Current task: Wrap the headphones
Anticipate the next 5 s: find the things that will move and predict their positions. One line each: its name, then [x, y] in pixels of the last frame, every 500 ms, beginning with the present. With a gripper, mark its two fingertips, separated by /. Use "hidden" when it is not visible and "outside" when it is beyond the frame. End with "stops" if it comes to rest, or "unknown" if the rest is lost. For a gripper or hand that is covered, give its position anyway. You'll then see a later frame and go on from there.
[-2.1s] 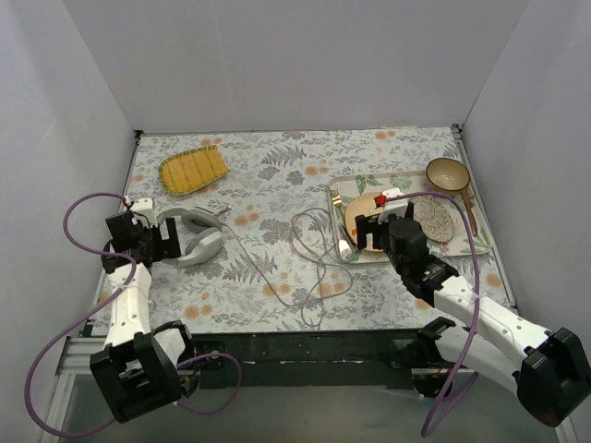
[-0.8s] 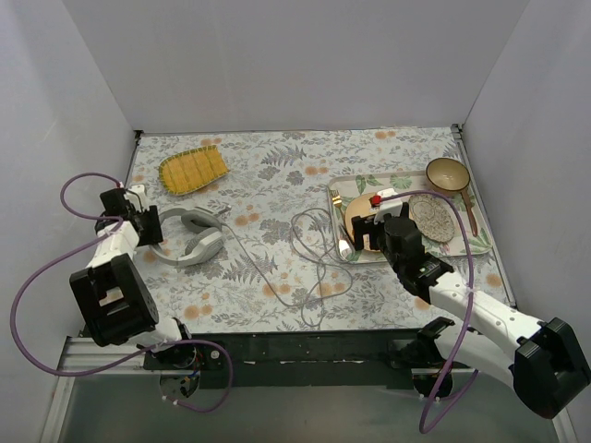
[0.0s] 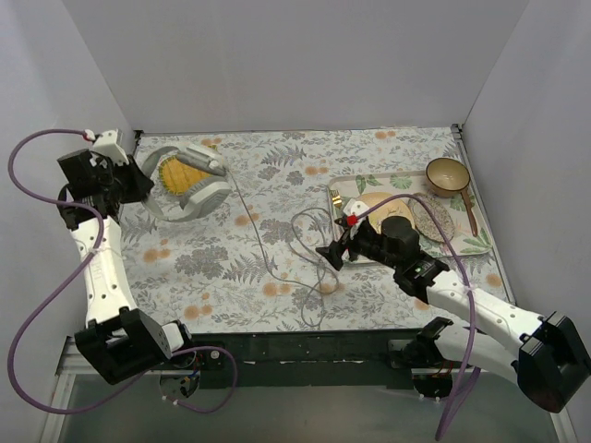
white wired headphones: [189, 182] [179, 141] [177, 131] [174, 123] [172, 118] [170, 145] [224, 188] [259, 216] [278, 237] [290, 226] [297, 169]
robot's left gripper: [150, 183]/[153, 182] [132, 136]/[136, 136] [130, 126]/[134, 126] [128, 118]/[132, 117] [129, 115]/[133, 114] [112, 144]/[116, 143] [183, 166]/[187, 168] [229, 189]/[232, 192] [252, 200]/[254, 203] [276, 198]/[278, 200] [257, 135]/[261, 137]
robot's right gripper: [315, 248]/[333, 222] [283, 273]/[288, 239] [254, 273]/[259, 243] [242, 275]/[247, 256] [234, 267]/[235, 264] [276, 236]/[276, 236] [310, 175]/[310, 175] [319, 131]/[319, 131] [311, 116]/[311, 116] [313, 150]/[313, 150] [293, 164]/[293, 164]

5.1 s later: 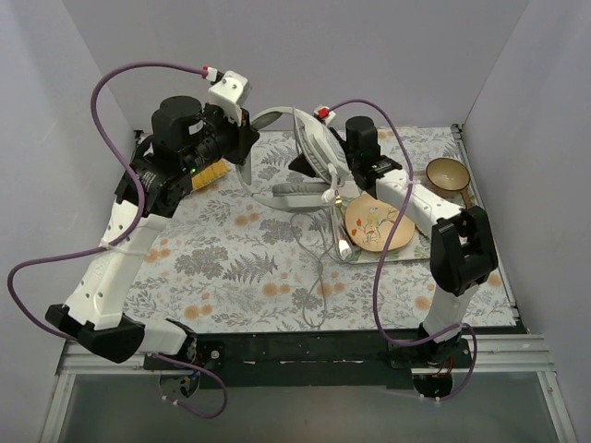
white wired headphones: [297, 162] [286, 131] [273, 107] [269, 102] [268, 102] [255, 85] [235, 95] [228, 131] [251, 187] [278, 212] [290, 190]
robot's left gripper: [256, 132]/[260, 134] [234, 103]/[239, 104] [220, 90]/[225, 91] [215, 82]/[219, 82] [215, 81]/[220, 82] [198, 74]/[203, 74] [174, 65]/[179, 64] [182, 122]/[185, 123] [212, 159]/[215, 161] [246, 184]/[249, 186] [265, 170]/[268, 172]
robot's right gripper: [288, 166]/[290, 164] [266, 181]/[273, 171] [258, 201]/[269, 189] [279, 208]/[293, 194] [272, 197]/[286, 186] [270, 206]/[270, 206] [267, 253]/[267, 253] [278, 239]/[278, 239] [318, 166]/[318, 166] [335, 135]/[335, 135] [313, 153]/[313, 153]

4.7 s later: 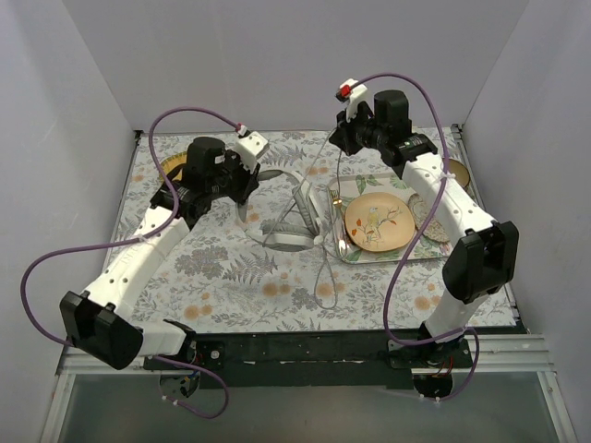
white wired headphones: [286, 211] [293, 171] [295, 128] [267, 96] [232, 109] [238, 166] [263, 199] [282, 207] [291, 186] [292, 146] [283, 104]
robot's left gripper: [257, 183]/[260, 185] [266, 149]/[270, 151] [251, 99]/[256, 100] [214, 77]/[219, 77] [180, 100]/[184, 100] [191, 146]/[194, 147] [229, 172]/[232, 175] [253, 181]/[256, 184] [263, 165]/[266, 167] [252, 119]/[256, 121] [237, 85]/[242, 86]
robot's right gripper: [331, 138]/[331, 138] [298, 175]/[301, 171] [289, 195]/[295, 189] [277, 215]/[278, 214] [263, 264]/[263, 264] [285, 221]/[285, 221] [324, 172]/[324, 172] [315, 156]/[315, 156] [301, 171]/[305, 167] [291, 195]/[296, 189] [289, 216]/[293, 211]

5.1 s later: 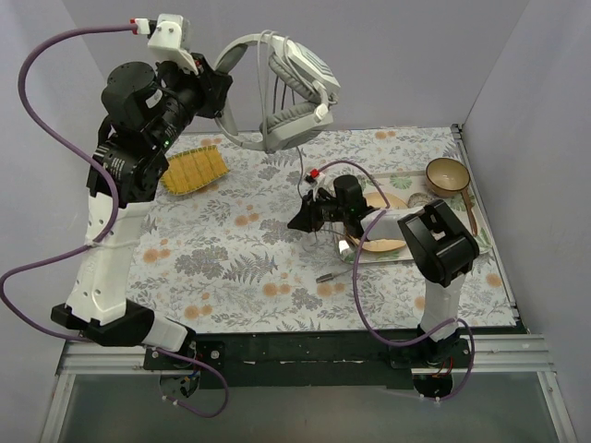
white wired headphones: [280, 93] [232, 73] [211, 124] [237, 182] [269, 205] [284, 204] [290, 183] [294, 143] [293, 127] [291, 118] [289, 106]
robot's left gripper: [225, 75]/[230, 75] [174, 71]/[178, 70] [157, 118]/[161, 118] [196, 156]/[199, 158] [243, 177]/[246, 180] [258, 174]/[261, 177] [262, 148]/[266, 151] [256, 110]/[259, 112] [251, 95]/[255, 97] [243, 89]/[248, 91] [241, 77]/[246, 79]
robot's right gripper: [287, 225]/[289, 223] [266, 264]/[266, 264] [267, 275]/[267, 275] [304, 197]/[304, 197] [327, 146]/[327, 146] [309, 155]/[310, 154] [296, 191]/[301, 185] [289, 198]/[296, 190] [296, 209]/[308, 198] [328, 206]/[348, 194] [296, 228]/[312, 208]

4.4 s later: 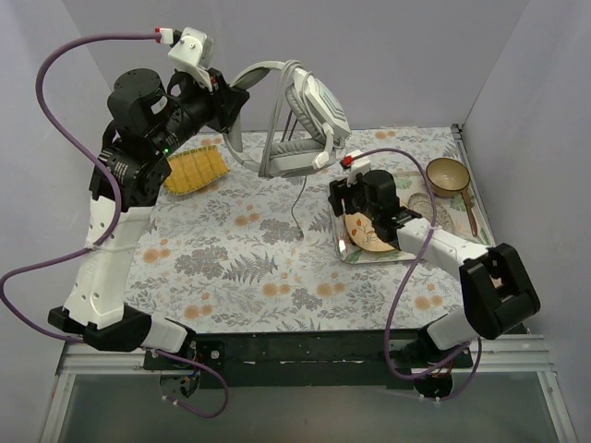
white wired headphones: [291, 120] [289, 108] [288, 96] [265, 84] [236, 127] [250, 173] [273, 196] [288, 197] [289, 196] [279, 199] [269, 202]
robot's left gripper: [245, 90]/[249, 92] [242, 82]/[247, 84] [237, 68]/[242, 69] [203, 61]/[208, 61] [184, 114]/[188, 114] [201, 132]/[204, 134] [252, 171]/[255, 174] [261, 174]/[265, 176] [257, 199]/[260, 198] [241, 213]/[244, 212] [230, 219]/[233, 217]
robot's right gripper: [328, 198]/[348, 189] [300, 229]/[316, 210] [291, 221]/[294, 217] [260, 243]/[261, 242] [262, 271]/[262, 270] [300, 188]/[301, 187] [321, 133]/[322, 132] [305, 166]/[306, 166] [291, 199]/[291, 199] [286, 217]/[288, 218] [282, 220]/[284, 221]

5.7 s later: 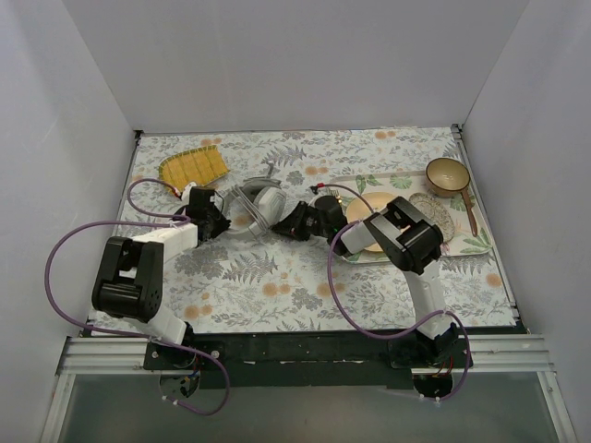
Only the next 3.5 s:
white wired headphones: [256, 206] [249, 195] [248, 187] stops
robot's left gripper: [224, 225]/[226, 223] [217, 220]/[220, 218] [217, 202]/[219, 199] [211, 207]/[223, 195] [192, 206]/[218, 193] [178, 200]/[212, 205] [192, 245]/[223, 254] [193, 245]/[223, 255]
robot's right gripper: [274, 228]/[277, 229] [279, 233]/[282, 235] [287, 226]/[290, 226] [296, 216]/[300, 216] [316, 202]/[324, 200] [352, 205]/[378, 202] [370, 220]/[402, 218] [369, 220]/[401, 219]

